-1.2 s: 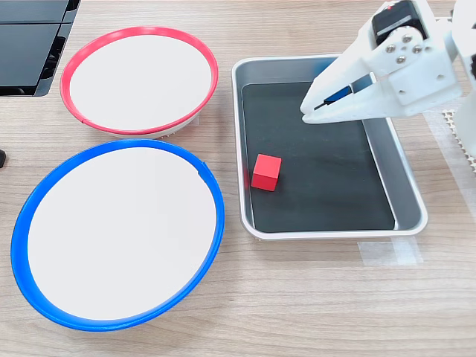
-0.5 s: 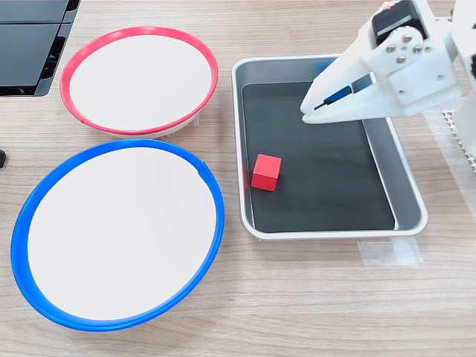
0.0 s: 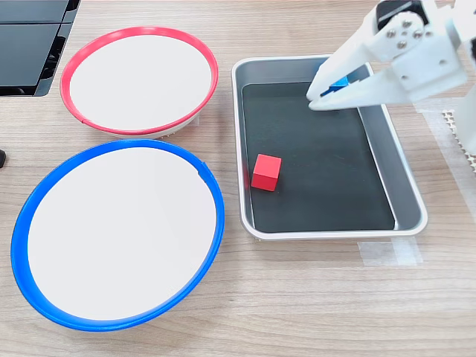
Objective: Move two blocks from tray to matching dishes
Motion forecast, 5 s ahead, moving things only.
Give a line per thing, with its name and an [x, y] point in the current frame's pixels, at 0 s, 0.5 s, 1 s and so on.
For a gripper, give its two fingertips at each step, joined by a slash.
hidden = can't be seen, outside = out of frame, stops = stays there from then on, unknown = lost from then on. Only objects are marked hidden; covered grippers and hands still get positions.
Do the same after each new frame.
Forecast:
blue cube: [335, 86] [335, 86] [335, 86] [332, 87] [330, 88] [233, 146] [115, 239] [114, 244] stops
red cube: [266, 173] [266, 173] [266, 173] [266, 173] [266, 173] [266, 173] [266, 173] [266, 173] [268, 167] [259, 145] [201, 80]
white robot gripper: [308, 97]/[310, 106] [316, 79]/[335, 83] [324, 61]/[359, 60] [320, 75]/[352, 72] [315, 88]/[345, 83] [213, 148]/[250, 139] [121, 197]/[177, 183] [248, 154]/[272, 123] [269, 161]/[282, 132] [250, 156]/[266, 136] [182, 69]/[226, 68]

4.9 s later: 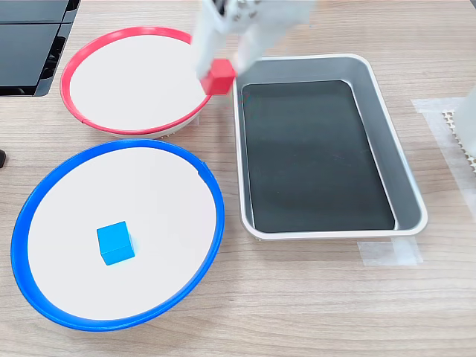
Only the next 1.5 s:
red cube: [218, 77] [133, 93] stops
white robot gripper: [202, 76]/[237, 72] [102, 40]/[182, 53] [201, 75]/[242, 86] [300, 111]/[301, 120]

